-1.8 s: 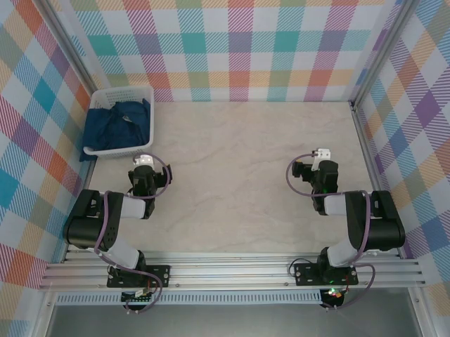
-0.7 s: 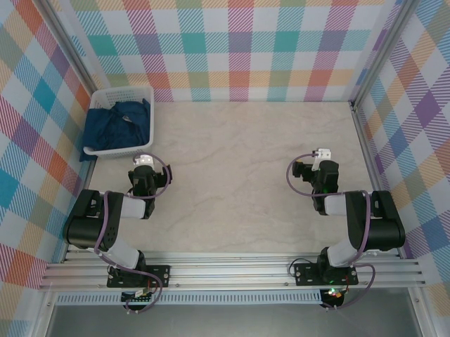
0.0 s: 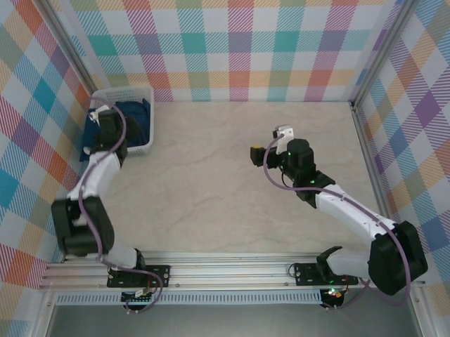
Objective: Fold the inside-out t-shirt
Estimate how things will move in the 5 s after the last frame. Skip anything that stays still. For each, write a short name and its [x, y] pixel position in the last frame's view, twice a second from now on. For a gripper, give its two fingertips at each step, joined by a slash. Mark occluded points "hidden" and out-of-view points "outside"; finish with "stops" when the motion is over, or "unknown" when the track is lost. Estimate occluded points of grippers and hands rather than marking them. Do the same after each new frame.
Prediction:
dark blue t-shirt: [117, 128] [117, 128] [119, 128] [152, 77] [208, 126] [227, 160] [218, 165] [209, 170] [213, 170] [221, 168] [229, 166]
robot's left gripper: [106, 135]/[128, 123] [117, 133]/[137, 125] [126, 121]/[126, 121] [121, 27]/[122, 27] [223, 135]/[237, 136] [182, 181]/[201, 178] [194, 179]/[195, 179] [184, 121]/[184, 121] [189, 128]/[189, 128] [182, 104]/[182, 104] [182, 109]/[182, 109]
robot's right gripper: [255, 146]/[279, 140] [252, 153]/[275, 149] [253, 153]/[276, 150] [262, 151]/[286, 147] [286, 149]/[312, 149] [241, 184]/[260, 181] [246, 170]/[246, 170] [242, 139]/[253, 135] [215, 192]/[221, 188] [272, 94]/[272, 93] [250, 93]/[254, 90]

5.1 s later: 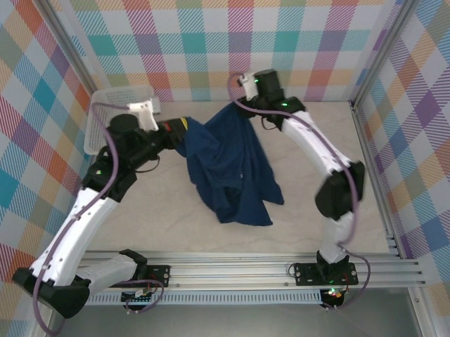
dark blue t-shirt: [231, 166] [221, 168] [212, 170] [220, 163] [231, 162] [231, 128] [226, 163] [229, 162] [232, 160] [235, 159] [237, 160]
robot's left gripper: [185, 121]/[185, 121] [174, 148]/[174, 147] [161, 145]/[161, 145] [153, 138]/[153, 138] [150, 137]/[151, 137] [69, 104]/[69, 104] [141, 86]/[144, 85] [164, 136]/[179, 127] [178, 187]/[191, 179] [204, 203]/[218, 200] [246, 203]/[255, 215]
robot's right gripper: [238, 104]/[247, 100] [229, 197]/[240, 185] [218, 214]/[219, 210] [283, 123]/[283, 123] [288, 121]/[288, 121] [366, 87]/[366, 87] [305, 53]/[308, 52] [269, 126]/[283, 123] [235, 179]/[246, 179] [266, 172]/[277, 176] [276, 164]/[288, 169]

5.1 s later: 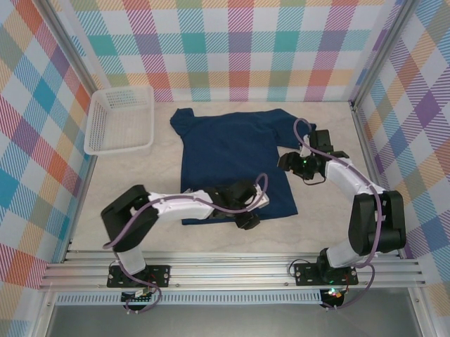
robot's left gripper: [248, 206]/[255, 219] [242, 207]/[247, 219] [241, 204]/[247, 216] [239, 202]/[244, 214] [239, 204]/[242, 211] [241, 207]/[242, 207] [240, 196]/[241, 196] [240, 195]/[240, 195] [240, 195]/[240, 195] [223, 195]/[231, 201] [228, 197]/[236, 209]
robot's right gripper: [280, 165]/[291, 170] [279, 168]/[290, 174] [278, 169]/[289, 174] [277, 169]/[289, 174] [277, 169]/[288, 174] [277, 171]/[288, 176] [269, 189]/[280, 193] [250, 206]/[257, 207] [242, 203]/[244, 203] [243, 201]/[243, 201] [241, 196]/[241, 196]

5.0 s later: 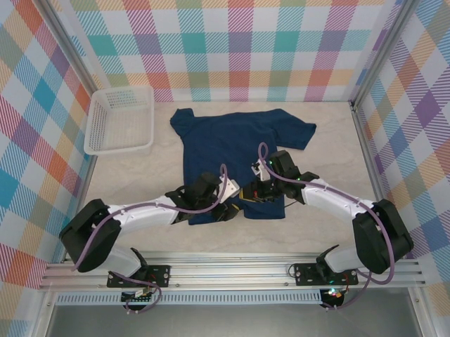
dark blue t-shirt: [236, 159] [236, 159] [237, 157] [238, 156] [238, 155] [239, 155] [239, 156] [240, 154] [241, 154] [244, 153] [246, 152]
robot's left gripper: [228, 196]/[237, 209] [237, 195]/[237, 195] [233, 182]/[233, 182] [230, 179]/[230, 179] [230, 172]/[230, 172] [231, 169]/[231, 169] [232, 165]/[232, 165] [223, 162]/[223, 162] [229, 164]/[229, 164] [233, 155]/[233, 155] [221, 156]/[221, 156]
robot's right gripper: [241, 196]/[241, 196] [243, 196]/[243, 196] [241, 216]/[246, 213] [230, 200]/[232, 199] [229, 181]/[231, 180] [233, 178]/[235, 177] [220, 184]/[223, 182] [231, 177]/[234, 175] [229, 167]/[233, 165] [223, 160]/[230, 158] [230, 159]/[238, 157]

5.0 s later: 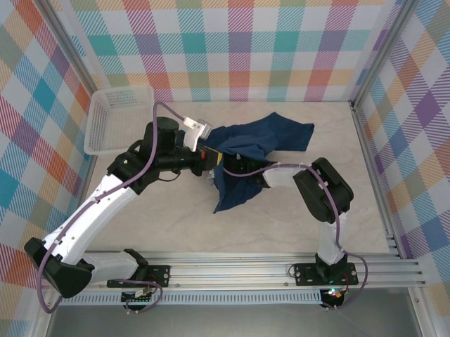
dark blue t-shirt: [246, 152] [241, 154] [236, 156] [231, 158] [228, 161] [225, 164] [231, 165] [243, 164] [244, 168] [247, 166] [250, 162]
robot's left gripper: [221, 156]/[221, 156] [239, 154]/[239, 154] [240, 133]/[240, 133] [206, 113]/[206, 113] [169, 121]/[169, 121] [187, 147]/[188, 147] [185, 180]/[185, 180] [186, 176]/[200, 174] [225, 152]/[227, 152] [201, 159]/[208, 160] [232, 152]/[232, 152]
robot's right gripper: [229, 159]/[238, 157] [225, 149]/[235, 147] [225, 153]/[238, 151] [233, 162]/[235, 161] [231, 164]/[231, 164] [224, 143]/[224, 143] [259, 113]/[259, 113] [252, 116]/[252, 116] [252, 126]/[252, 126] [268, 122]/[268, 122] [264, 127]/[264, 126]

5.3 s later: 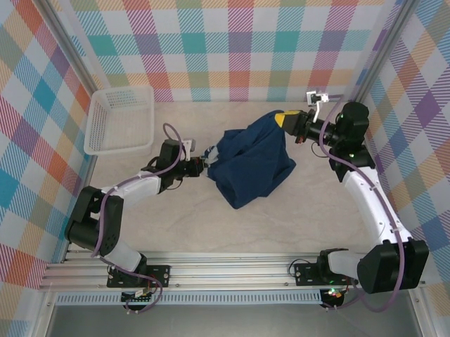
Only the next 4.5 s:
dark blue t-shirt: [252, 160] [258, 172] [255, 167] [246, 176] [246, 186] [247, 178] [247, 166] [245, 163] [240, 173] [235, 183]
robot's left gripper: [203, 164]/[203, 164] [202, 155]/[215, 157] [243, 147]/[243, 147] [237, 182]/[239, 184] [217, 184]/[228, 188] [214, 186]/[223, 187] [214, 168]/[215, 168] [219, 113]/[219, 113] [191, 132]/[191, 132] [178, 174]/[178, 174]
robot's right gripper: [276, 116]/[276, 116] [260, 127]/[260, 127] [258, 125]/[258, 125] [256, 150]/[256, 150] [264, 198]/[265, 198] [265, 196]/[266, 196] [269, 182]/[269, 182] [319, 104]/[319, 103] [269, 95]/[278, 91] [274, 175]/[292, 172]

